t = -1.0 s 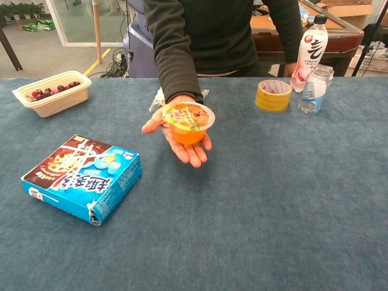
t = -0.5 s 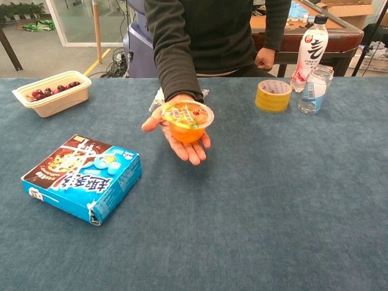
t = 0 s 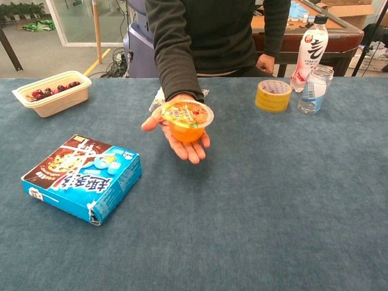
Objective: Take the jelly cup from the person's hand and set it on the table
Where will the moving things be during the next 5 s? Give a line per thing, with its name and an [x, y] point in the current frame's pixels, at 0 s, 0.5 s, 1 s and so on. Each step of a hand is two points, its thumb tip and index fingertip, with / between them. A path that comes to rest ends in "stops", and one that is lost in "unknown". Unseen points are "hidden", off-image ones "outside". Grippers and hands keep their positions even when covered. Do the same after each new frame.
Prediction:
orange jelly cup: [187, 120] [188, 118] [191, 116] [190, 116] [189, 115] [205, 95] [269, 89] [299, 120] [295, 140] stops
human hand on the left: [144, 128]/[184, 158] [143, 127]/[185, 156] [141, 129]/[187, 155] [141, 131]/[187, 154] [142, 135]/[187, 154] stops
five-fingered robot hand: outside [304, 136]/[258, 68] [234, 139]/[193, 78] [204, 135]/[170, 84] [190, 131]/[167, 96] [203, 110]/[183, 74] [266, 104]/[242, 73] [297, 135]/[274, 108] [295, 153]/[272, 125] [303, 145]/[273, 109] [372, 106]/[336, 68]

